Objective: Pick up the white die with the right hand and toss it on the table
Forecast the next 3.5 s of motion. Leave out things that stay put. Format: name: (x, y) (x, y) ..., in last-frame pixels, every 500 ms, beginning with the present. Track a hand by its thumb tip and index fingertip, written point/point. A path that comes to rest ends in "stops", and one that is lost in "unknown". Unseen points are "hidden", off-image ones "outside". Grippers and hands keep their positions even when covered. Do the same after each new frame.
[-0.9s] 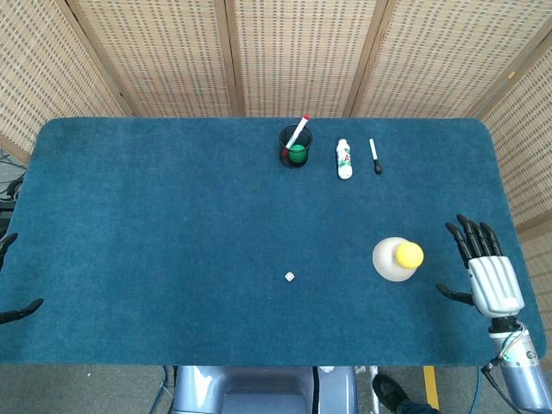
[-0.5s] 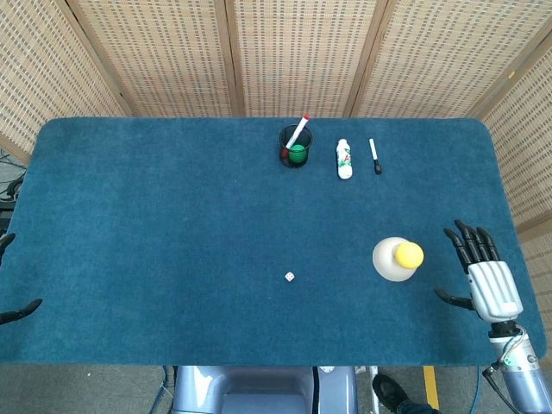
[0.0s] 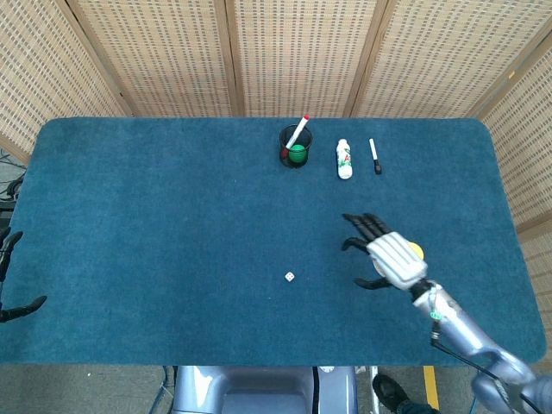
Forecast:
white die: (290, 277) (290, 277) (290, 277) (290, 277) (288, 276) (300, 239) (307, 229) (307, 246)
right robot hand: (354, 280)/(342, 248) (295, 286)/(284, 267) (287, 283)/(278, 267) (290, 282)/(282, 271) (288, 281)/(282, 272) (299, 246)/(294, 235) (310, 225)/(299, 195) (317, 226)/(296, 167)

